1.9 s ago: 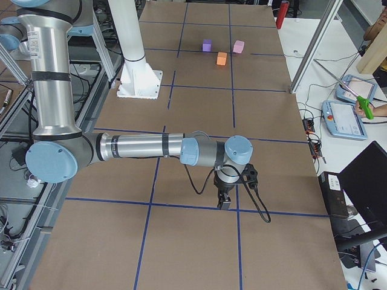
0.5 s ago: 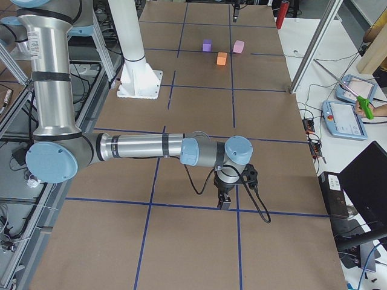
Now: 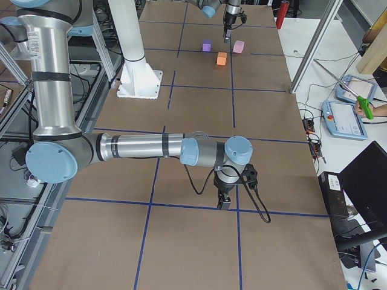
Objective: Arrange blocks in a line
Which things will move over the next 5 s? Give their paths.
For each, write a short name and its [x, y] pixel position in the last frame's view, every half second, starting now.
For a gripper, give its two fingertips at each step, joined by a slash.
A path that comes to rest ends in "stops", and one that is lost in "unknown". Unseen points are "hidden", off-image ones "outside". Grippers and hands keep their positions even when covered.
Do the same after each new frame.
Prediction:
orange block: [222, 59] [222, 59] [222, 59] [222, 59] [222, 59] [222, 59] [223, 53] [226, 38] [228, 22] [227, 27] [226, 35]
right gripper: [226, 43]/[226, 37] [222, 53]/[221, 47] [222, 57]/[221, 51] [223, 59]/[223, 53] [224, 60]/[224, 54] [223, 61]/[223, 56] [224, 56]/[224, 51] [227, 40]/[227, 35] [230, 24]/[230, 20] [229, 29]/[229, 25] [227, 36]/[227, 32]

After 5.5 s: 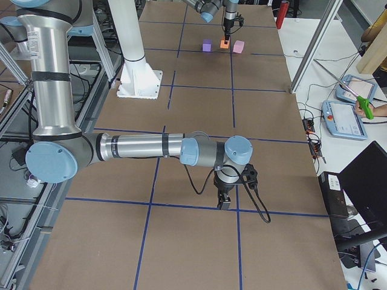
right gripper: [226, 44]/[226, 40] [225, 46]/[225, 42] [225, 46]/[225, 42] [225, 46]/[224, 41] [228, 38]/[228, 33] [230, 33]/[230, 28] outside outside outside outside outside

